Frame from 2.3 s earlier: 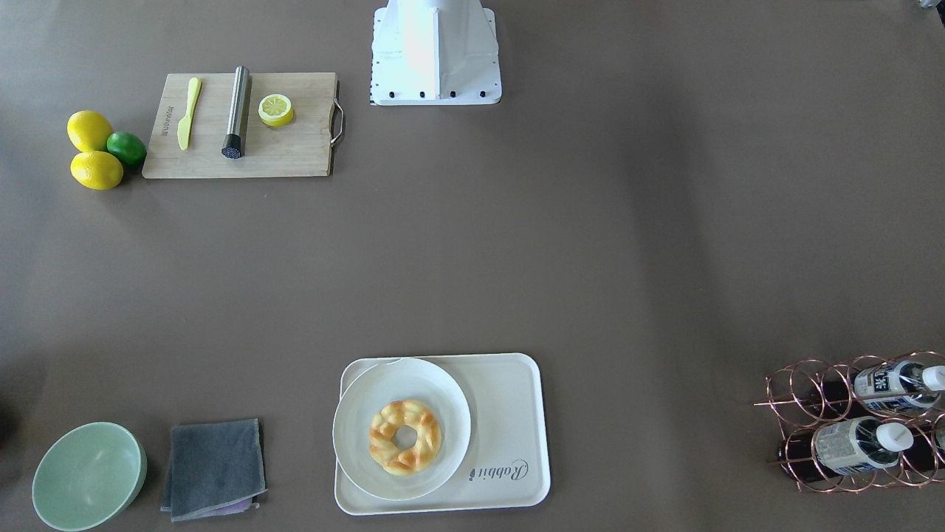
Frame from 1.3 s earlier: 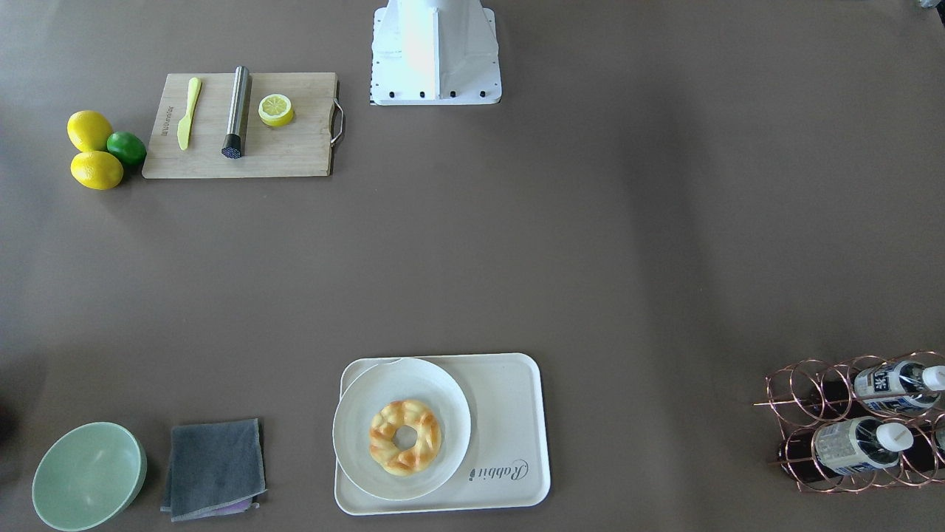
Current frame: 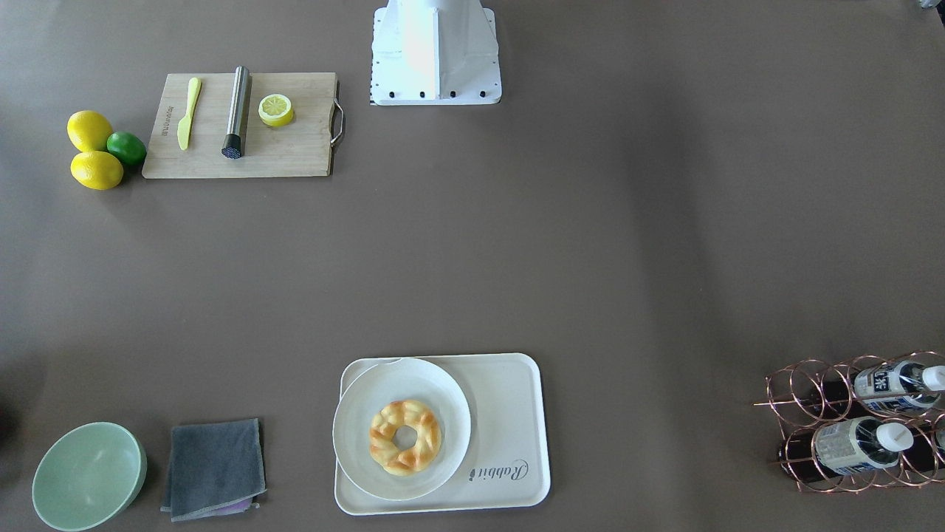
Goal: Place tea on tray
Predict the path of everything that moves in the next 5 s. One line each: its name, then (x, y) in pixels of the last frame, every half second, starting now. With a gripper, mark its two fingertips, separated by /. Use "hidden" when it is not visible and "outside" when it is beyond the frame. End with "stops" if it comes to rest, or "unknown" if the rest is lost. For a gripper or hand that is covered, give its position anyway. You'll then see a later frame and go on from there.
robot's left gripper: outside outside outside outside outside outside outside outside outside outside/(885, 257) outside/(890, 281)

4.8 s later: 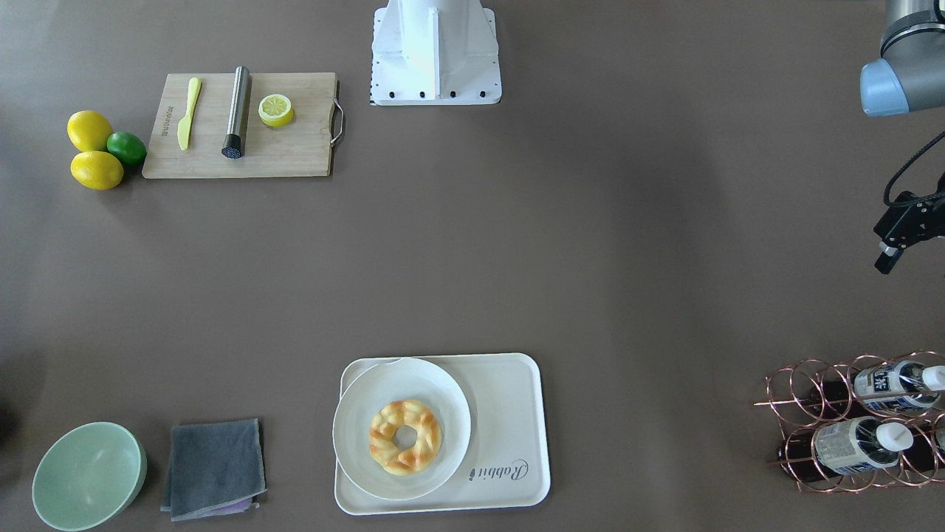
dark tea bottle with white cap: (880, 389) (880, 389) (880, 389) (880, 389) (880, 389) (880, 389) (880, 389) (880, 389) (882, 386) (887, 380) (900, 373)
robot's left gripper: outside/(884, 272) outside/(893, 298) outside/(912, 340) outside/(917, 368) outside/(917, 377) outside/(922, 385) outside/(920, 385) outside/(915, 382) outside/(921, 384) outside/(927, 377) outside

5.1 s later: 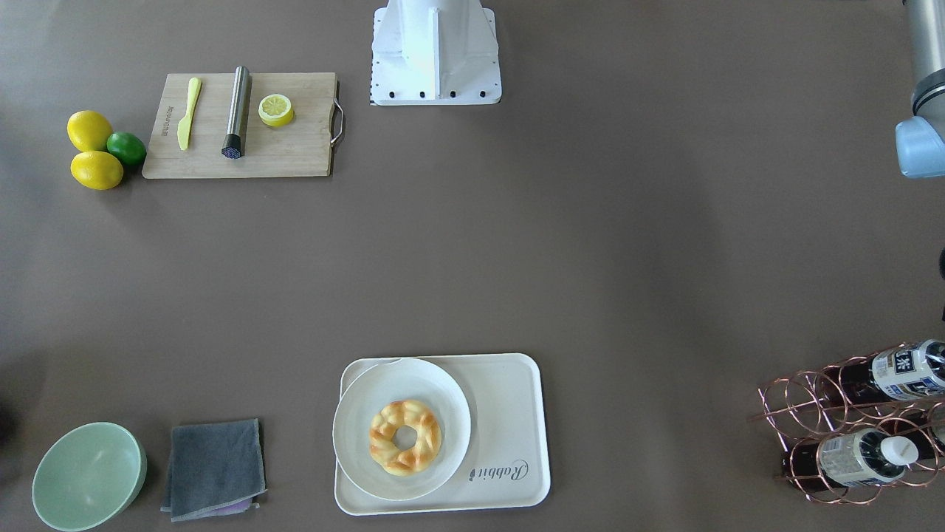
dark tea bottle with white cap: (902, 372) (908, 368) (914, 364) (898, 351) (836, 322) (774, 292) (668, 267) (565, 242) (480, 217) (444, 212) (428, 215)
dark tea bottle with white cap: (932, 436) (928, 427) (925, 418) stops
robot's left gripper: outside outside outside outside outside (883, 258)/(855, 258) (726, 229)/(697, 232) (585, 197)/(559, 200) (499, 168)/(475, 171) (451, 167)/(427, 170) (444, 168)/(420, 171)

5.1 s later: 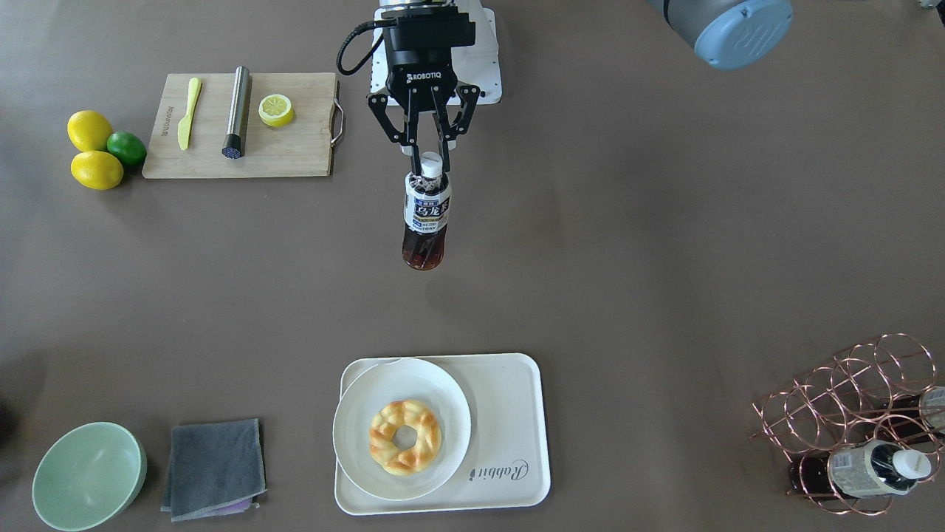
dark tea bottle with white cap: (425, 216) (422, 219) (420, 222) (418, 225) (418, 228) (420, 229) (423, 230) stops
robot's left gripper: (444, 169)/(420, 172) (434, 174)/(410, 178) (428, 179)/(405, 183) (426, 183)/(403, 187) (426, 188)/(403, 192) (427, 188)/(404, 192) (432, 191)/(410, 194) (433, 192)/(409, 195) (451, 186)/(392, 194) (449, 179)/(388, 186) (450, 169)/(385, 172)

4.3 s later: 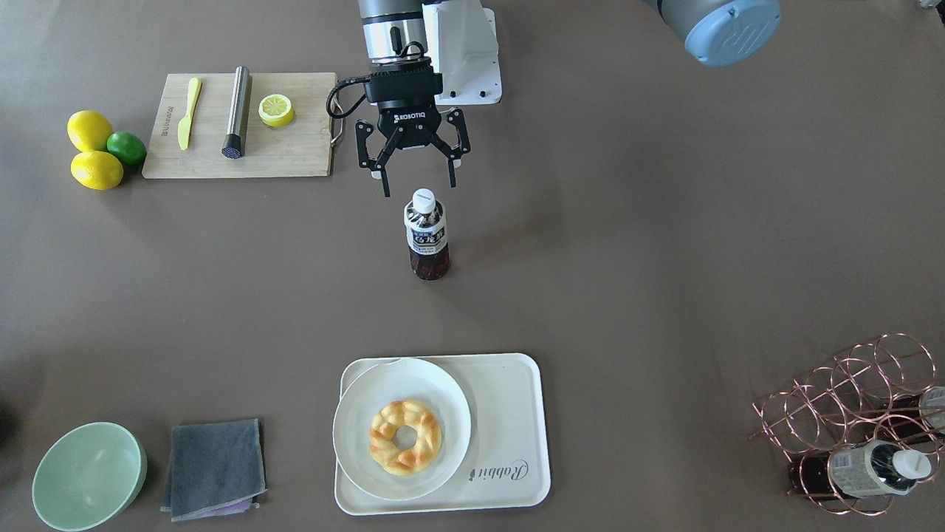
robot's left gripper: (451, 185)/(391, 193) (446, 171)/(383, 176) (471, 177)/(402, 178) (575, 208)/(500, 210) (781, 212)/(697, 215) outside/(913, 190) outside outside outside outside outside
robot's right gripper: outside outside outside outside (25, 245)/outside (199, 220)/(142, 226) (348, 182)/(288, 185) (423, 137)/(357, 135) (449, 164)/(384, 161) (451, 205)/(386, 199) (464, 205)/(402, 202)

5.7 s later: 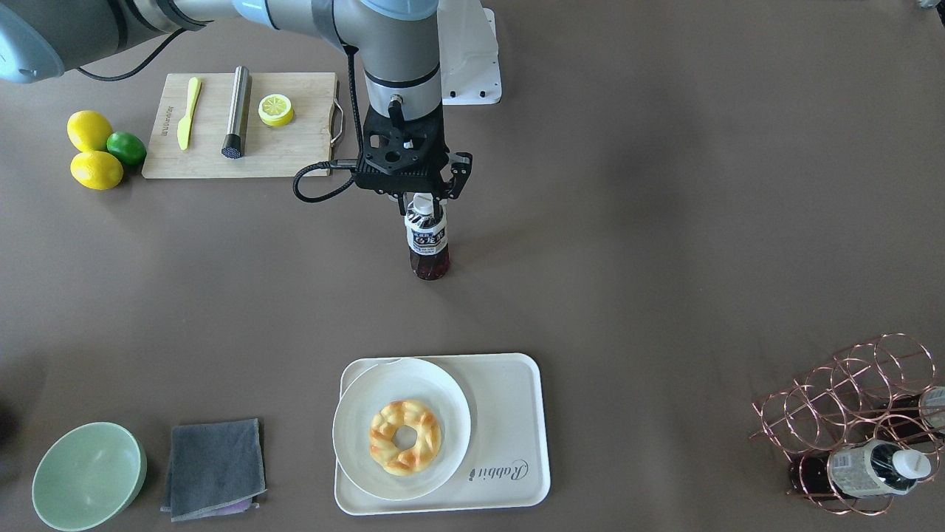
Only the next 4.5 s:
dark tea bottle with white cap: (427, 236) (427, 236) (427, 236) (430, 242) (436, 251) (443, 261) (462, 313) (483, 369) (495, 401) (499, 409)
robot's right gripper: (440, 215)/(409, 213) (446, 213)/(402, 211) (450, 208)/(402, 205) (438, 210)/(414, 209) (426, 203)/(402, 201) (447, 222)/(422, 220) (489, 303)/(462, 301) (508, 372)/(481, 371) (517, 386)/(490, 386) (520, 394)/(493, 395)

